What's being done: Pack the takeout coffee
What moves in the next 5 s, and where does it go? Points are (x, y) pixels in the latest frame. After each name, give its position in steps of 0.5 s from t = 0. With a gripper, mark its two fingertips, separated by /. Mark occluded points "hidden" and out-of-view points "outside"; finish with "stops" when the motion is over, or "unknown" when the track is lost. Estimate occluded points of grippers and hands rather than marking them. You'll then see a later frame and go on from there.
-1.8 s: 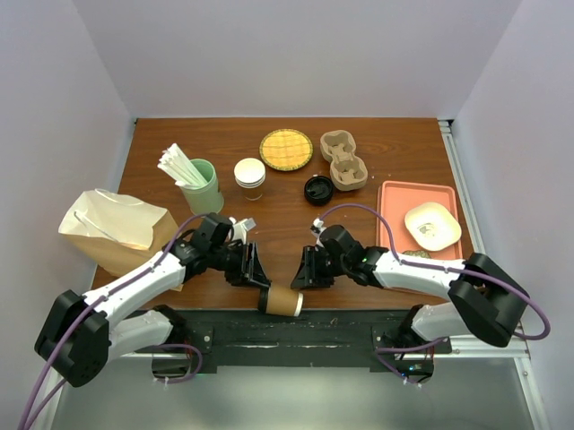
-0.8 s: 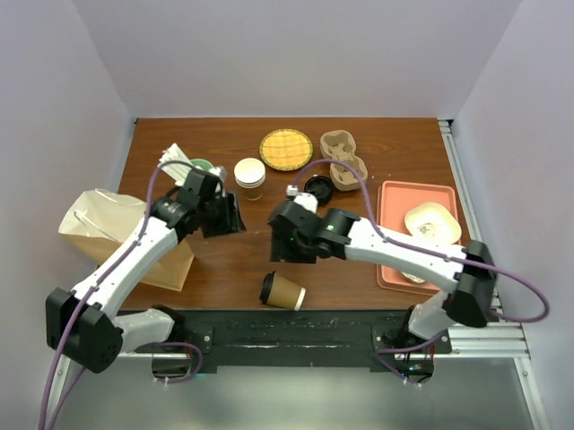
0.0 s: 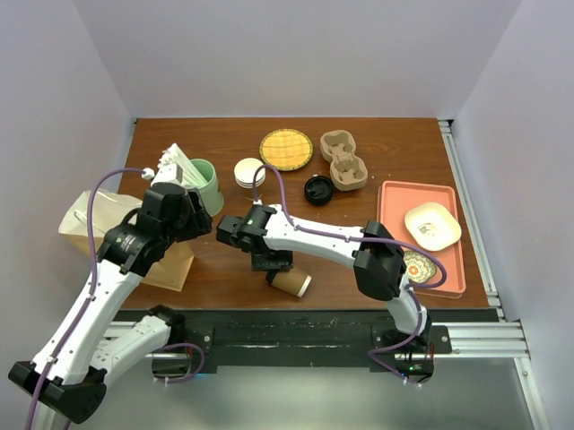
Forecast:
brown coffee cup with black lid: (289, 280) (292, 277) (293, 274) (287, 255) (282, 245) (284, 251) stops
robot's left gripper: (191, 224)/(210, 219) (190, 227)/(210, 222) (195, 229)/(214, 224) (199, 228)/(219, 224) (215, 229)/(234, 226) (240, 236)/(256, 235) (251, 246)/(265, 246) (254, 244)/(267, 244) (263, 235)/(274, 235) stops
robot's right gripper: (271, 267)/(289, 266) (278, 260)/(289, 259) (279, 257)/(287, 256) (277, 238)/(284, 238) (284, 232)/(290, 233) (292, 241)/(298, 243) (294, 235)/(309, 241) (292, 236)/(298, 237) (287, 242)/(289, 241) stops

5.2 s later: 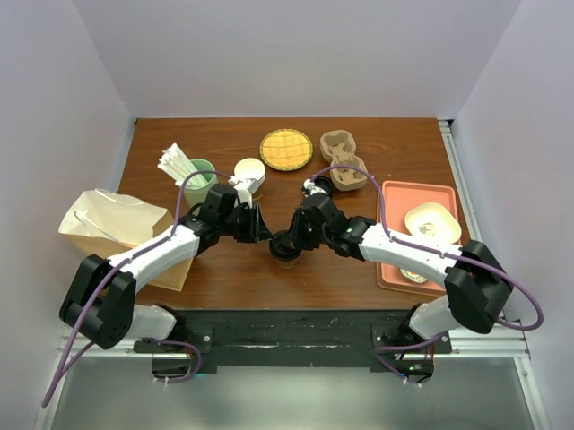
brown coffee cup with black lid: (285, 248) (285, 248) (285, 248) (285, 248) (285, 248) (285, 248) (286, 248) (286, 248) (297, 245) (354, 220) (362, 209)
robot's left gripper: (265, 236)/(270, 237) (262, 236)/(270, 236) (259, 242)/(265, 242) (260, 242)/(267, 242) (264, 242)/(269, 242) (263, 229)/(272, 230) (243, 206)/(265, 207) (204, 208)/(236, 206) (196, 208)/(229, 206) (197, 207)/(230, 206) (192, 204)/(226, 202)
robot's right gripper: (284, 244)/(286, 244) (283, 243)/(284, 243) (283, 243)/(284, 243) (283, 243)/(284, 243) (283, 243)/(284, 243) (283, 241)/(285, 242) (280, 231)/(308, 230) (272, 246)/(301, 237) (283, 246)/(310, 238) (345, 210)/(372, 214) (352, 198)/(380, 206)

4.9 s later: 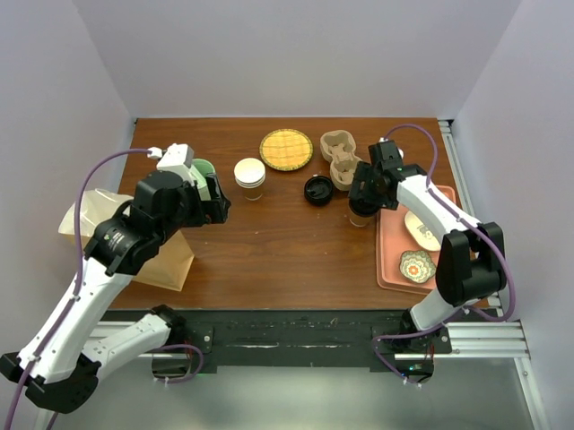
brown paper bag: (126, 237) (126, 237) (126, 238) (139, 243) (189, 253) (231, 247) (260, 239) stops
robot's left gripper: (194, 204)/(228, 202) (170, 201)/(207, 196) (158, 211)/(184, 208) (172, 219)/(173, 219) (222, 223)/(222, 223) (277, 215)/(277, 215) (304, 206)/(317, 205) (257, 158)/(289, 153) (201, 184)/(236, 181) (190, 201)/(226, 194) (191, 201)/(226, 194)
robot's right gripper: (353, 199)/(379, 206) (357, 184)/(388, 191) (355, 187)/(387, 192) (343, 197)/(374, 199) (339, 188)/(370, 190) (346, 184)/(378, 187) (355, 182)/(389, 188) (344, 152)/(370, 164) (330, 157)/(352, 156) (332, 148)/(352, 145) (337, 151)/(353, 148)

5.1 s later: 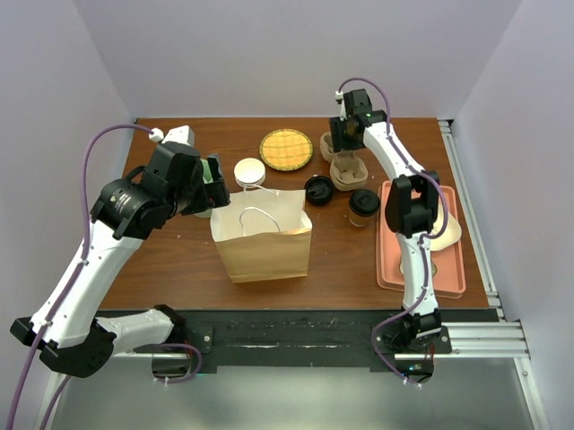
cardboard cup carrier: (343, 159) (343, 159) (343, 159) (344, 159) (346, 159) (348, 150) (344, 132) (302, 102) (254, 141) (227, 153) (218, 160)
robot's left gripper: (191, 201)/(227, 194) (192, 198)/(227, 191) (192, 199)/(227, 192) (190, 199)/(226, 192) (189, 202)/(224, 195) (188, 207)/(223, 200) (188, 209)/(219, 202) (195, 208)/(219, 203) (198, 220)/(217, 214) (203, 231)/(218, 223) (204, 231)/(218, 223)
robot's right gripper: (337, 150)/(353, 148) (337, 150)/(351, 148) (337, 155)/(350, 153) (338, 155)/(348, 153) (340, 155)/(349, 154) (342, 150)/(351, 148) (343, 126)/(353, 125) (298, 99)/(307, 93) (255, 145)/(258, 136) (227, 154)/(226, 147) (221, 159)/(218, 153)

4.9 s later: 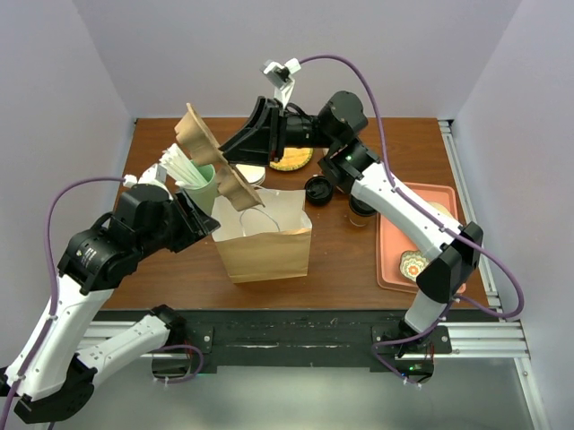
cardboard cup carrier: (218, 159) (218, 167) (226, 171) (240, 162) (250, 154) (251, 156) (251, 156) (253, 156) stops
robot's left gripper: (204, 232)/(218, 223) (205, 232)/(219, 223) (207, 232)/(220, 224) (207, 232)/(219, 225) (207, 232)/(220, 225) (235, 185)/(245, 182) (249, 191)/(249, 191) (250, 207)/(250, 207) (257, 209)/(257, 209) (261, 199)/(261, 199) (256, 208)/(256, 208)
robot's right gripper: (221, 158)/(218, 152) (219, 167)/(217, 161) (224, 170)/(225, 165) (237, 156)/(239, 151) (248, 154)/(251, 150) (249, 154)/(251, 150) (249, 154)/(251, 150) (250, 153)/(253, 149) (252, 152)/(255, 148) stops

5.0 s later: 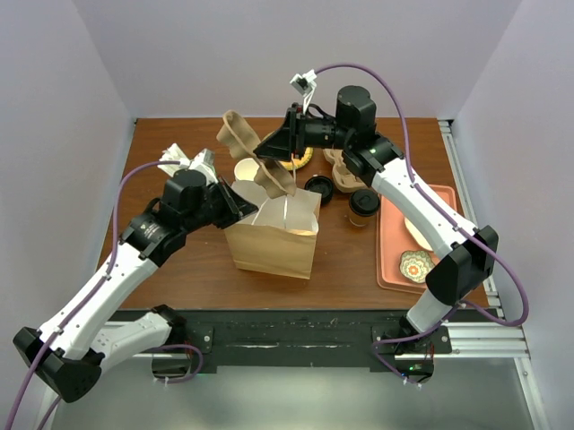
brown paper bag: (272, 230) (273, 230) (273, 230) (273, 230) (273, 230) (275, 231) (281, 232) (286, 235) (291, 237) stops
cardboard cup carrier: (257, 155) (257, 156) (257, 156) (257, 157) (257, 156) (258, 155) (260, 156) (267, 167) (275, 178) (285, 190) (290, 199)
robot's left gripper: (256, 208)/(256, 208) (267, 205)/(267, 205) (263, 207)/(263, 207) (259, 204)/(259, 204) (259, 205)/(259, 205) (272, 205)/(272, 205) (279, 206)/(279, 206) (278, 215)/(278, 215) (274, 219)/(274, 219) (271, 222)/(271, 222) (265, 228)/(265, 228)
robot's right gripper: (254, 152)/(258, 148) (255, 153)/(258, 149) (255, 153)/(258, 149) (255, 154)/(258, 150) (256, 154)/(259, 150) (256, 154)/(259, 150) (258, 153)/(261, 148) (263, 163)/(266, 159) (272, 178)/(275, 172) (280, 191)/(284, 183) (285, 203)/(289, 195)

